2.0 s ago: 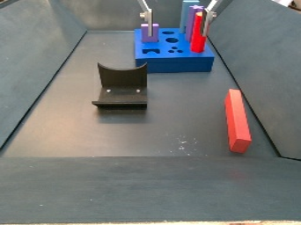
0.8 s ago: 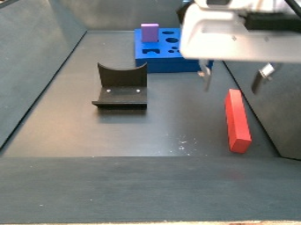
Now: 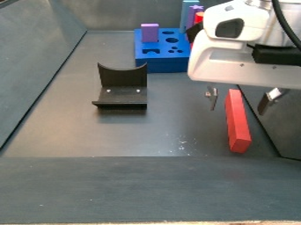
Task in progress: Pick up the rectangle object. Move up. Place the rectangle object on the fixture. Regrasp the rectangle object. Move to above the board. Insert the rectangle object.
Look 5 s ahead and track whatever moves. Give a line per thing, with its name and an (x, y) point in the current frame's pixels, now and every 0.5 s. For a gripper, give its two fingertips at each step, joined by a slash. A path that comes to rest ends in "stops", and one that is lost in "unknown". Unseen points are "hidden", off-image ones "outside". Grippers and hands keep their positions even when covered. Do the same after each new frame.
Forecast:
red rectangular block: (238, 120) (238, 120) (235, 120) (233, 120) (232, 120) (234, 121) (238, 115) (243, 105) (247, 93) (255, 76) (238, 56)
gripper: (214, 108)/(256, 112) (208, 119)/(251, 123) (205, 130)/(247, 133) (218, 131)/(244, 134) (221, 131)/(240, 133) (224, 134)/(243, 136) (227, 126)/(247, 128) (230, 116)/(251, 119) (234, 105)/(256, 108) (241, 91)/(265, 94) (250, 70)/(277, 73)

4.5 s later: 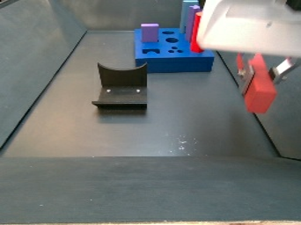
red rectangular block: (255, 76) (238, 56) (220, 36) (203, 19) (186, 18) (169, 16) (156, 20) (141, 22) (126, 23) (120, 39) (121, 61)
gripper: (241, 91)/(265, 94) (250, 70)/(277, 73) (222, 44)/(245, 46) (192, 26)/(212, 29) (171, 18)/(190, 21) (156, 24)/(175, 26) (143, 29)/(163, 29) (131, 29)/(150, 28) (116, 29)/(136, 29) (112, 39)/(130, 39) (113, 68)/(130, 68)

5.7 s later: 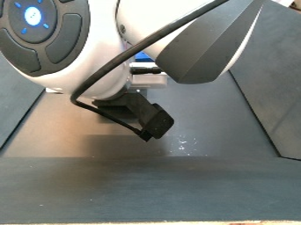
gripper: (113, 85)/(128, 85) (100, 75)/(136, 75) (94, 49)/(134, 49) (91, 18)/(131, 17) outside outside outside outside outside outside (102, 28)/(139, 26)

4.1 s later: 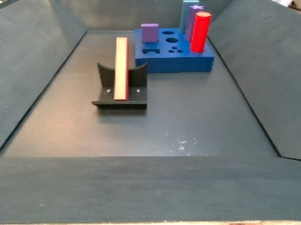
red rectangular block: (122, 69) (122, 69) (122, 69) (122, 67) (119, 59) (114, 36) (109, 10) (104, 1) hidden hidden hidden
gripper: outside (98, 4)/(138, 1) (103, 34)/(139, 32) (106, 56)/(139, 54) (112, 46)/(128, 45) (106, 21)/(124, 20) outside outside outside outside outside

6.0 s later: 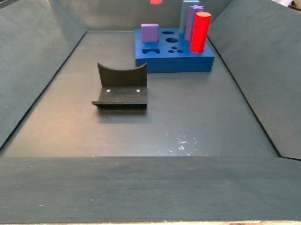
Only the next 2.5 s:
red rectangular block: (156, 0) (156, 4) (156, 7) (155, 9) (149, 10) (147, 18)
gripper: outside outside outside outside outside (146, 3)/(146, 7)

